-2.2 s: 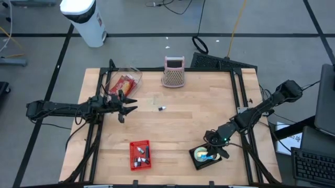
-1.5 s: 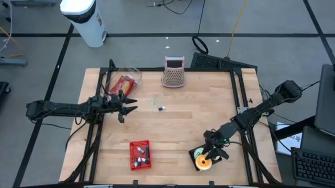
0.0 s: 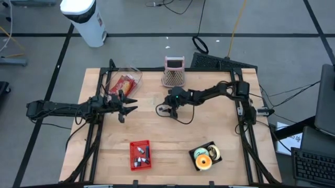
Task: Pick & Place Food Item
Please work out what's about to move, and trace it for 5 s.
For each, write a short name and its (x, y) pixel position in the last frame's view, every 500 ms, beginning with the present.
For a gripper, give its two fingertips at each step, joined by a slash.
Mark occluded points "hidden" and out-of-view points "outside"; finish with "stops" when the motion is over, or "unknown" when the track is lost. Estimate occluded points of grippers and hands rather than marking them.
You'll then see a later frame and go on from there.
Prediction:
small bottle with white cap: (162, 108) (161, 108) (160, 108) (158, 108) (157, 108) (157, 109) (157, 109) (151, 126) (142, 148) (140, 153) (141, 155)
robot's left gripper: (138, 101)/(138, 107) (138, 101)/(138, 107) (137, 100)/(137, 105) (140, 101)/(140, 104) (155, 103)/(156, 112) (159, 106)/(160, 114) (159, 108)/(160, 111) (157, 109)/(157, 112) (142, 149)/(141, 152) (143, 148)/(143, 152) (142, 142)/(138, 149)
robot's right gripper: (162, 110)/(162, 104) (164, 110)/(164, 108) (161, 108)/(161, 107) (161, 108)/(161, 107) (160, 108)/(160, 106) (160, 109)/(161, 107) (160, 111)/(160, 109) (163, 110)/(163, 106) (172, 108)/(173, 102) (172, 109)/(173, 102) (177, 107)/(178, 100)

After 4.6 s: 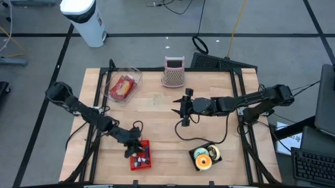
robot's left gripper: (143, 147)/(143, 152) (135, 139)/(129, 147) (129, 109)/(127, 118) (131, 107)/(130, 116) stops
robot's right gripper: (172, 109)/(173, 102) (181, 106)/(182, 99) (201, 108)/(201, 101) (208, 102)/(209, 96) (207, 102)/(208, 97) stops

